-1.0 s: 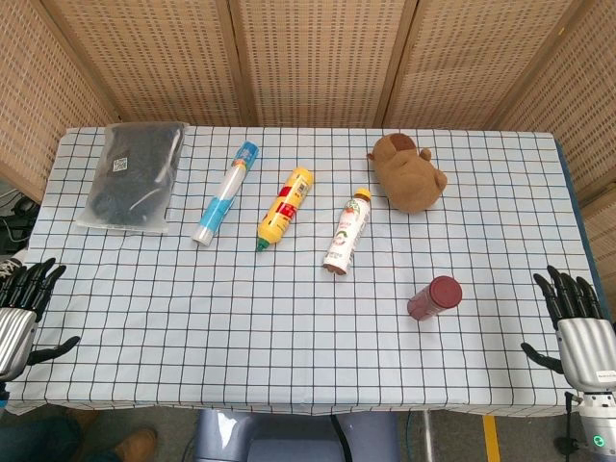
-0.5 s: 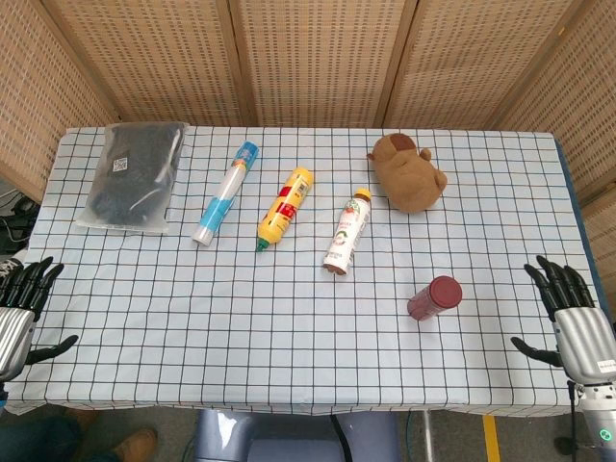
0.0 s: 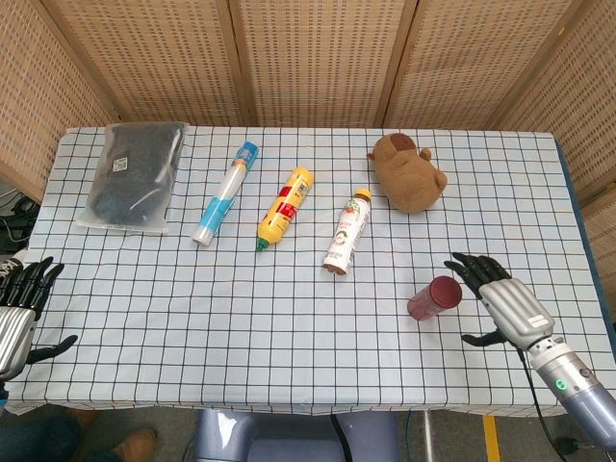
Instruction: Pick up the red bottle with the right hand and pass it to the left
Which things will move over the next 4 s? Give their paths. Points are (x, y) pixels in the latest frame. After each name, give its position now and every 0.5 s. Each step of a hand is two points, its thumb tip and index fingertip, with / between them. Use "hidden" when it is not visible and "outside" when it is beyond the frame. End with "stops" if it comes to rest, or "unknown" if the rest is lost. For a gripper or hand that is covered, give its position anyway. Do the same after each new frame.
dark red bottle: (434, 298) (434, 298) (432, 298) (426, 292) (387, 274) (331, 266) (315, 265) (311, 267) (315, 271)
left robot hand: (76, 337)/(64, 265) (74, 334)/(59, 262) (73, 333)/(59, 261) (86, 330)/(74, 258) (195, 316)/(203, 242) (279, 304)/(288, 227) (302, 304)/(311, 230) (322, 307)/(316, 244) (321, 295)/(316, 256)
right robot hand: (462, 337)/(445, 263) (451, 326)/(429, 268) (439, 315)/(428, 278) (431, 308)/(423, 275) (394, 293)/(384, 255) (337, 283)/(325, 246) (321, 283)/(309, 245) (318, 285)/(305, 246) (322, 287)/(312, 249)

